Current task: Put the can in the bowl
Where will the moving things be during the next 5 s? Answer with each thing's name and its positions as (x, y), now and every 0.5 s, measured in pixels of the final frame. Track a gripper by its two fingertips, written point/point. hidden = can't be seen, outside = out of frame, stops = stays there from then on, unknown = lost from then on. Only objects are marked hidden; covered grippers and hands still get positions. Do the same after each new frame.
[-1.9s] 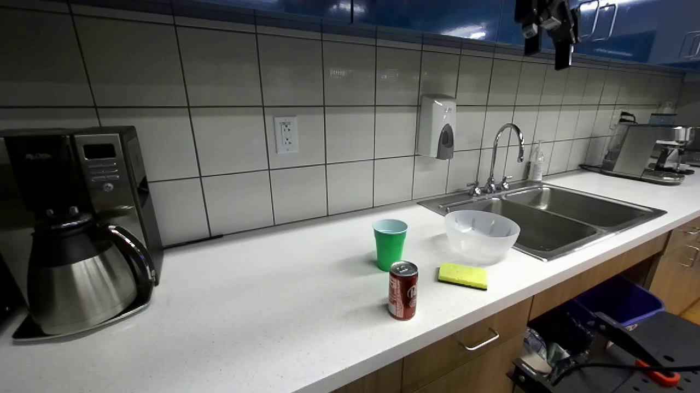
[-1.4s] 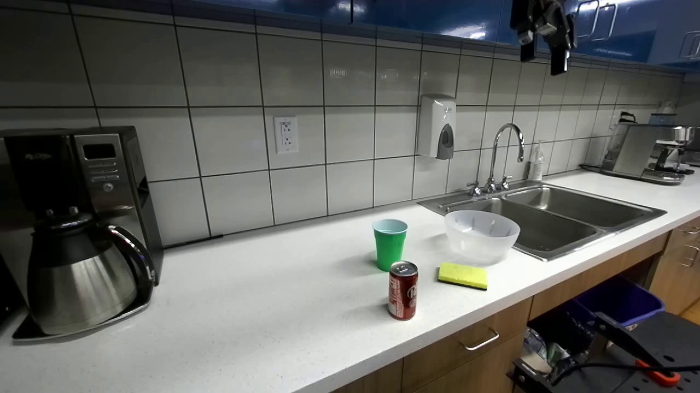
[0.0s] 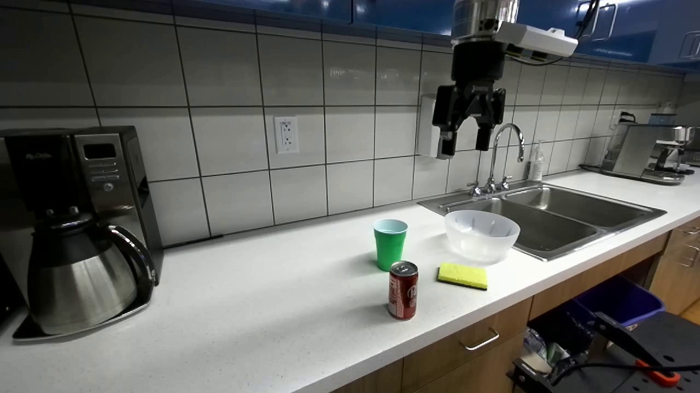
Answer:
gripper: (478, 150)/(449, 155) (458, 175)/(428, 184) (449, 198)/(420, 211) (430, 214)/(403, 232) (425, 232)/(398, 251) (427, 246)/(401, 266) (418, 252)/(391, 271) (418, 259)/(392, 279) (422, 268)/(395, 289) (423, 273)/(397, 294) (420, 282)/(403, 296)

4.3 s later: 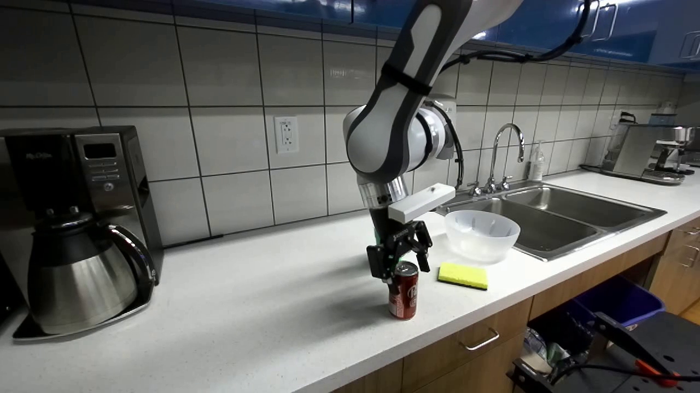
red soda can: (402, 290) (404, 288) (404, 287) (407, 278) (418, 260) (439, 236) (458, 223) (476, 216) (490, 205) (505, 192) (504, 183)
gripper: (423, 271)/(397, 292) (420, 282)/(403, 297) (419, 282)/(403, 296) (421, 273)/(404, 287) (434, 253)/(417, 266) (456, 231)/(438, 241) (476, 221)/(457, 226) (493, 219)/(472, 220) (512, 209)/(490, 209) (525, 196)/(502, 193) (523, 187)/(500, 182)

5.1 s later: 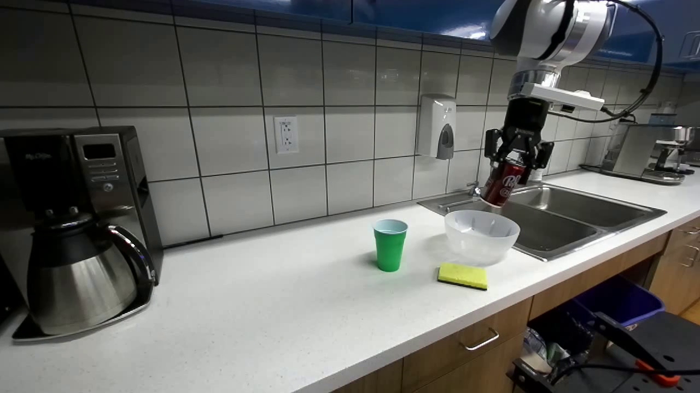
red soda can: (503, 182) (490, 179) (485, 186) (481, 194) (479, 200) (481, 210) (487, 218) (485, 223) (485, 233) stops
gripper: (521, 186)/(498, 181) (506, 183)/(484, 179) (501, 189)/(479, 185) (496, 197)/(475, 193) (494, 204)/(473, 200) (496, 213)/(475, 210) (503, 221)/(482, 218) (501, 226)/(480, 223) (500, 235)/(479, 232) (505, 233)/(476, 228) (506, 227)/(474, 223)

